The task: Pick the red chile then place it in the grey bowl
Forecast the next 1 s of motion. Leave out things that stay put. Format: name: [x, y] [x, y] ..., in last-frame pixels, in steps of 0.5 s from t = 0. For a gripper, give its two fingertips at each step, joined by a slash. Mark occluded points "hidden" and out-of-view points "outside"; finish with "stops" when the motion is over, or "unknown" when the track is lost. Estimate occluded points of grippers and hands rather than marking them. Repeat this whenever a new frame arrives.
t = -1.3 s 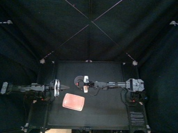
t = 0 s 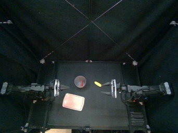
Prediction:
right gripper: [101, 85]/[101, 92] [108, 87]/[109, 93] [109, 87]/[110, 93]

